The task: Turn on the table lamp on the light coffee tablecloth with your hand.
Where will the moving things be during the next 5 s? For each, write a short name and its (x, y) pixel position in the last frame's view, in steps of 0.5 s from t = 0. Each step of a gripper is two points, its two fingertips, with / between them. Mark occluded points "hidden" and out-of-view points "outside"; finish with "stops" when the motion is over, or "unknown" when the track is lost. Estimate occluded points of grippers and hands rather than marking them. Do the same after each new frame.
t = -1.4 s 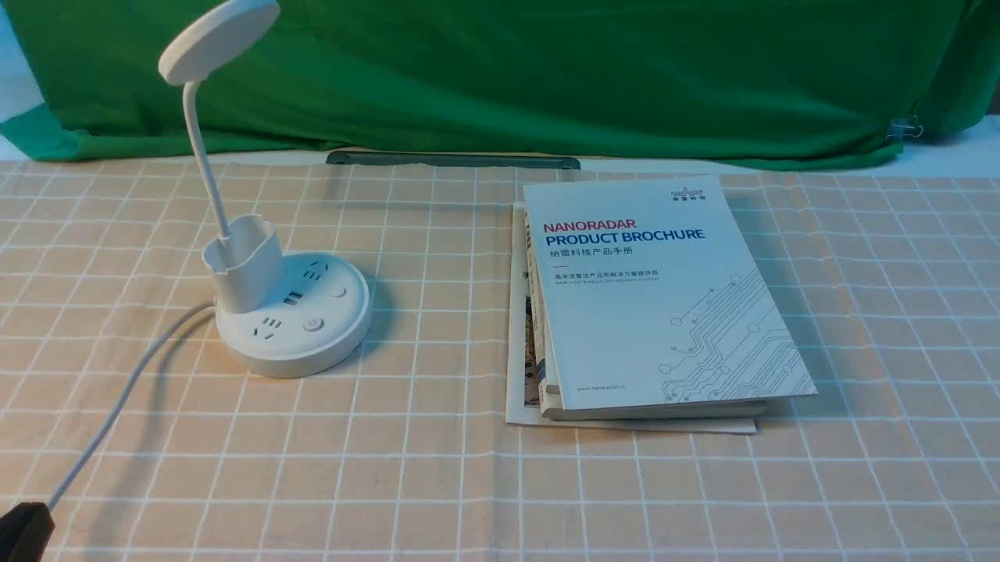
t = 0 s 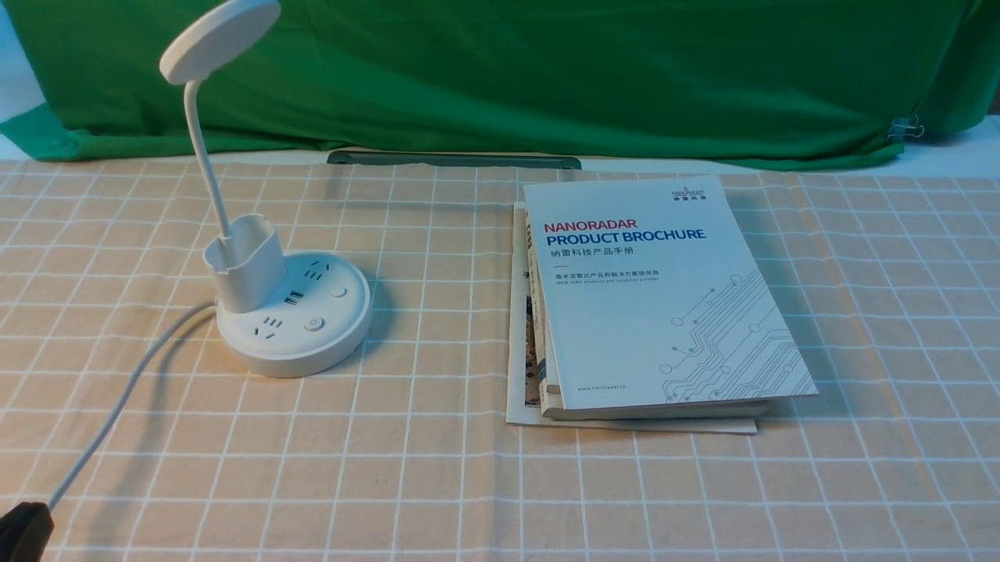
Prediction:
robot's left gripper: (47, 514)/(47, 514) (32, 486)/(32, 486) outside outside outside (183, 347)/(183, 347) (187, 347)/(187, 347) (210, 379)/(210, 379) (350, 287)/(350, 287) (365, 277)/(365, 277) (359, 269)/(360, 269)

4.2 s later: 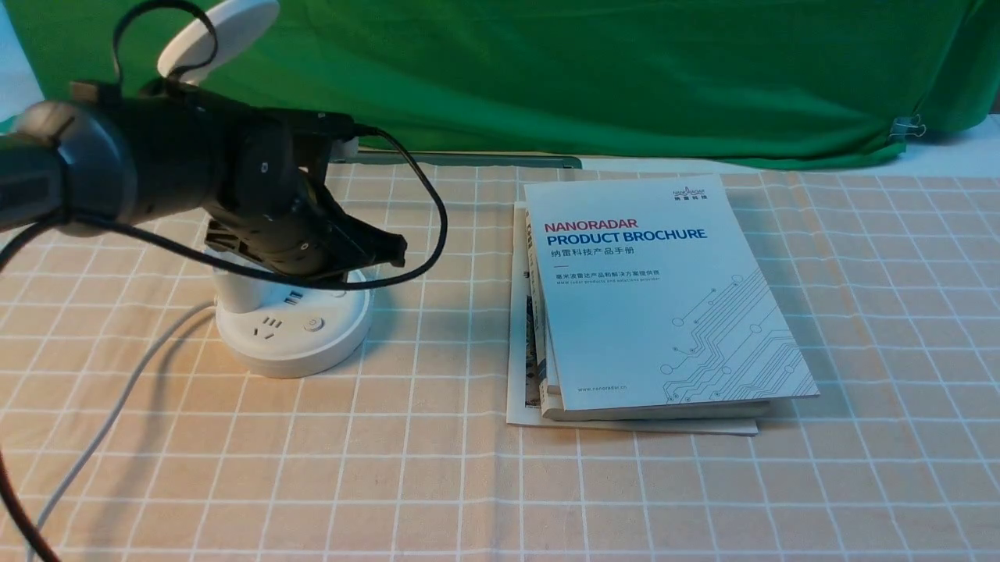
robot's left gripper: (363, 270)/(363, 270) (359, 272)/(359, 272) (363, 282)/(363, 282) (375, 291)/(375, 291) (367, 271)/(367, 271) (369, 276)/(369, 276) (404, 303)/(405, 303) (233, 308)/(234, 308) outside (36, 514)/(36, 514) (18, 478)/(19, 478)

